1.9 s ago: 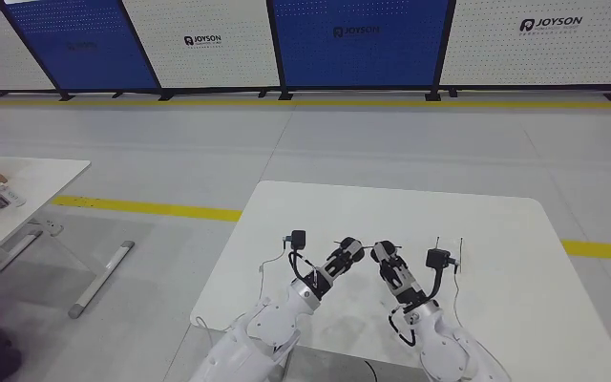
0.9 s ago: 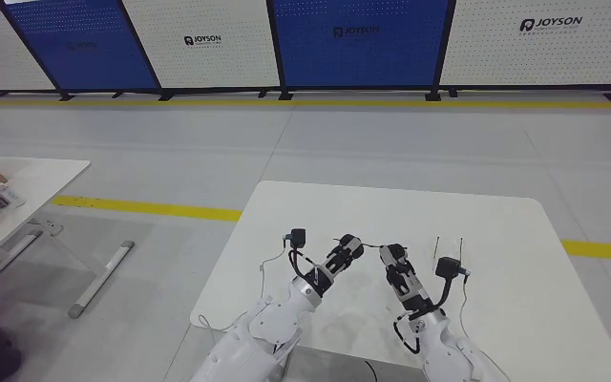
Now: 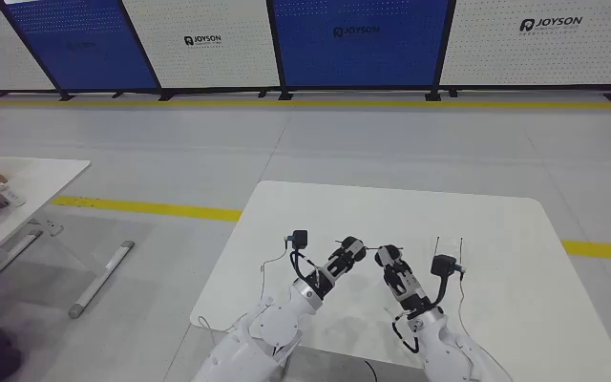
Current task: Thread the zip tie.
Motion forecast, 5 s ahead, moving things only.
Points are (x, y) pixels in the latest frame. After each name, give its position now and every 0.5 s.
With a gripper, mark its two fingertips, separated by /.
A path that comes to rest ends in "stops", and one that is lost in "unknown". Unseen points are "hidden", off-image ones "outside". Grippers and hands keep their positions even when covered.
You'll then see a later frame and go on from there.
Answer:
robot's left gripper: (362, 240)/(362, 239) (363, 240)/(363, 240) (364, 241)/(364, 241) (364, 242)/(364, 242) (362, 245)/(369, 241) (367, 243)/(368, 243) (368, 245)/(368, 245) (370, 245)/(370, 245) (365, 248)/(374, 244) (366, 242)/(368, 241) (368, 242)/(368, 242)

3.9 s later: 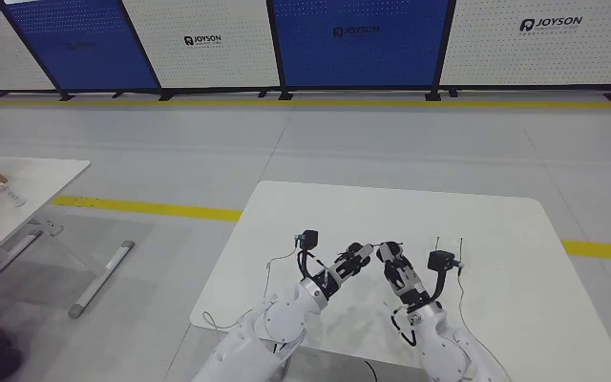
robot's right gripper: (380, 243)/(380, 243) (383, 242)/(383, 242) (381, 241)/(382, 241) (380, 240)/(380, 240) (379, 241)/(386, 241) (387, 247)/(406, 247) (388, 251)/(418, 248) (378, 258)/(415, 248) (376, 254)/(415, 249) (372, 252)/(389, 248) (372, 252)/(385, 249)

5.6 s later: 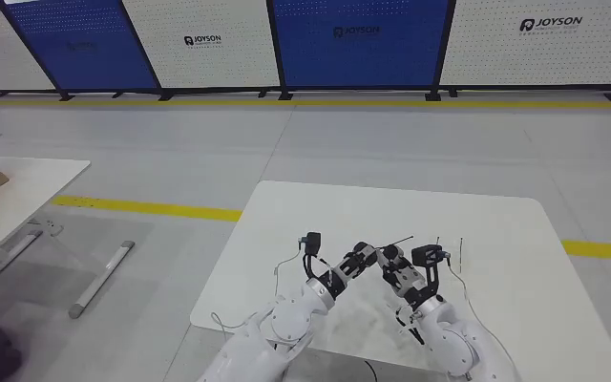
robot's right gripper: (372, 251)/(384, 248) (373, 251)/(382, 248) (377, 250)/(377, 249) (375, 251)/(376, 251) (374, 252)/(374, 251) (373, 251)/(373, 251) (367, 254)/(376, 251) (364, 256)/(382, 251) (365, 254)/(383, 249) (373, 250)/(374, 250) (371, 252)/(372, 252)

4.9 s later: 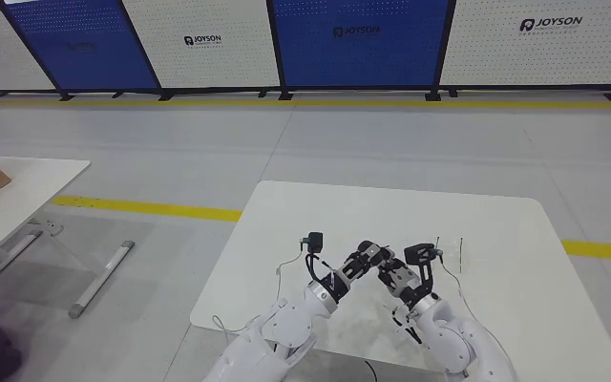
black zip tie: (375, 248) (375, 248) (378, 246) (377, 245) (376, 245) (377, 245) (377, 247) (376, 248) (375, 248) (374, 247) (361, 240)
robot's left gripper: (379, 244)/(379, 244) (378, 243)/(378, 243) (378, 241)/(378, 241) (376, 240)/(376, 240) (376, 240)/(376, 240) (377, 242)/(377, 242) (377, 241)/(377, 241) (379, 243)/(379, 242) (378, 243)/(378, 243) (376, 242)/(376, 242) (362, 234)/(362, 234)
robot's right gripper: (372, 252)/(372, 252) (370, 253)/(370, 253) (370, 253)/(370, 253) (369, 253)/(373, 252) (365, 254)/(375, 251) (364, 253)/(380, 248) (371, 250)/(372, 250) (370, 251)/(370, 251) (369, 253)/(370, 253) (370, 254)/(370, 254) (388, 247)/(417, 243)

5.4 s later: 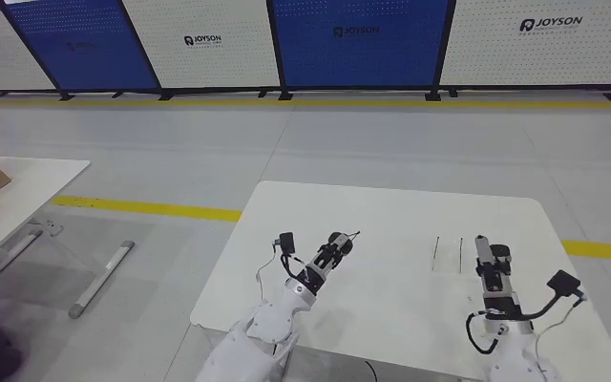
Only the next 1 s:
black zip tie: (347, 239) (345, 237) (328, 229)
robot's left gripper: (347, 233)/(347, 233) (344, 231)/(344, 231) (327, 224)/(326, 223)
robot's right gripper: (478, 238)/(490, 244) (488, 237)/(496, 245) (537, 235)/(531, 249)

